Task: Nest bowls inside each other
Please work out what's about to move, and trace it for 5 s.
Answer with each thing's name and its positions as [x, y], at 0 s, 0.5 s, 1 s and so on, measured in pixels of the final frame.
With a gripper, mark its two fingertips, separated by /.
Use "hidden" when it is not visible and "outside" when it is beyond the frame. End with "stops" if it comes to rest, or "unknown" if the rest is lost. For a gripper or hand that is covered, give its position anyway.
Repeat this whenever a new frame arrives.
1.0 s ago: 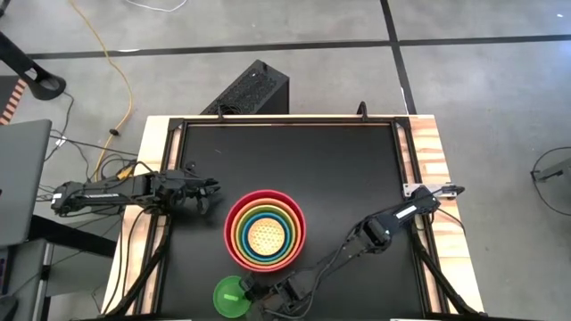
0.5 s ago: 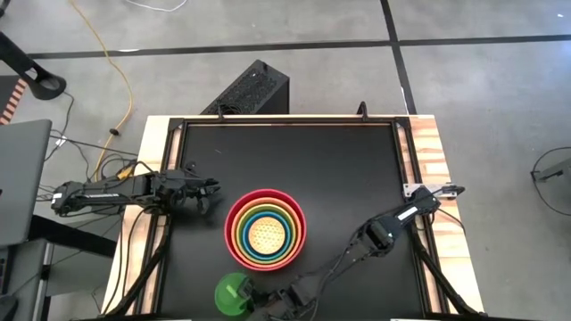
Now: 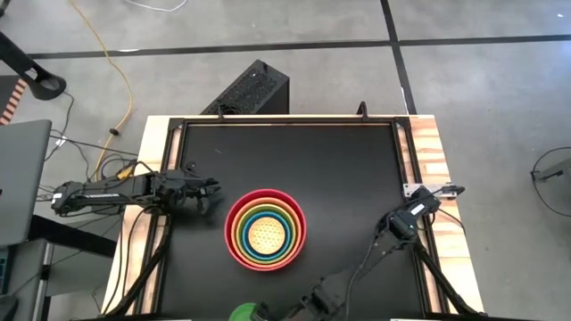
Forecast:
small green bowl: [248, 319] [275, 286] [283, 251] [271, 228] stops
right gripper: [252, 314]/[257, 307] [272, 278]/[278, 270] [281, 240]/[286, 234] [274, 216]/[278, 212] [273, 216]/[276, 212] [272, 216]/[275, 211] [271, 213]/[273, 206] [287, 205]/[289, 196] [323, 193]/[325, 186] [345, 211]/[344, 205] [349, 210]/[348, 205]

